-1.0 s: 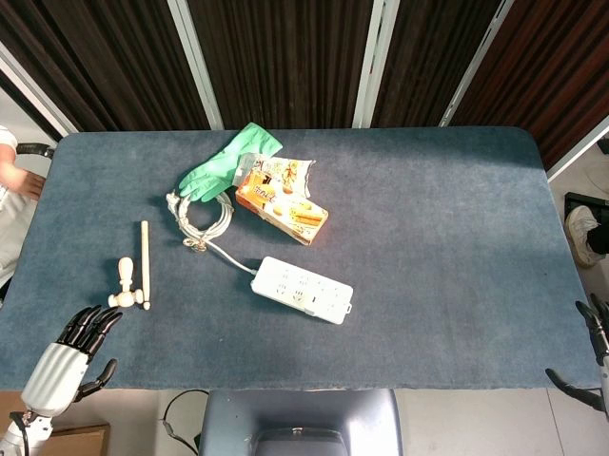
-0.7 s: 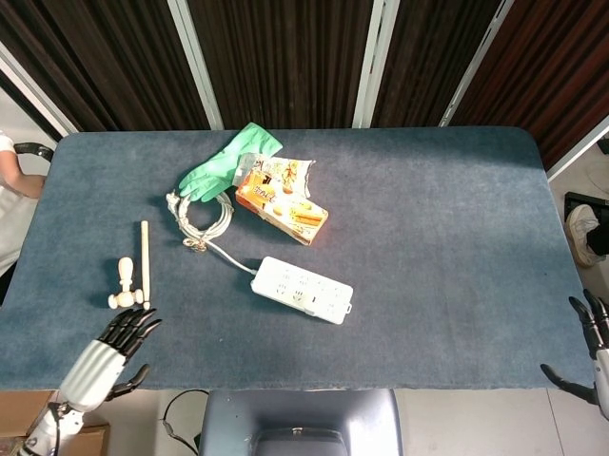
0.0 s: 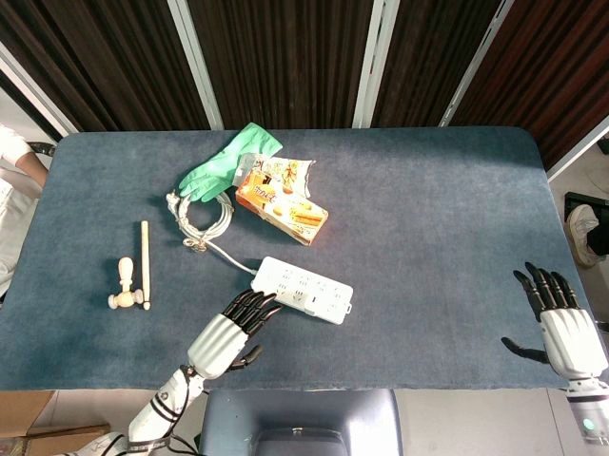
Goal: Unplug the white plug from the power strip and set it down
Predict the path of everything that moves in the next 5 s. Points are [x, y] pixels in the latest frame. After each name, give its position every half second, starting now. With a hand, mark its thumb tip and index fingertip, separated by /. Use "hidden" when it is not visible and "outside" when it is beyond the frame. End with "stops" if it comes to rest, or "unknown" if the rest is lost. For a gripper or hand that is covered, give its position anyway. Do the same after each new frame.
white plug adapter: [313, 301] [313, 301] hidden hidden hidden hidden hidden hidden [306, 294] [265, 274] [214, 273]
left robot hand: [261, 347]/[283, 306] [294, 327]/[315, 288] [315, 319]/[338, 282] [317, 316]/[336, 283] [316, 314]/[332, 287] [314, 313]/[329, 288] [311, 311]/[324, 287] [309, 310]/[321, 286] [310, 304]/[321, 281] [274, 280]/[283, 255] [224, 285]/[230, 257]
right robot hand: [502, 339]/[514, 272] [487, 319]/[500, 253] [505, 318]/[525, 251] [511, 319]/[532, 251] [498, 321]/[512, 253] [449, 324]/[447, 265] [376, 329]/[358, 290] [349, 327]/[319, 302] [348, 328]/[318, 305] [370, 313]/[341, 285] [422, 304]/[399, 267]

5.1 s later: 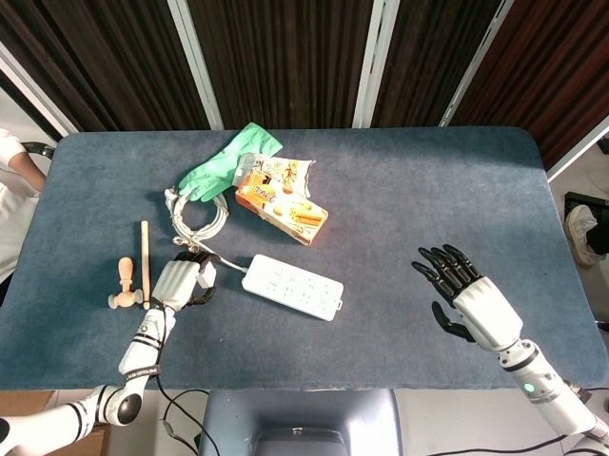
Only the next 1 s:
white plug adapter: [204, 275] [191, 275] [190, 274]
left robot hand: [213, 288]/[219, 259] [203, 290]/[210, 248] [125, 335]/[125, 291]
right robot hand: [434, 303]/[412, 263] [448, 316]/[433, 270] [551, 347]/[581, 280]

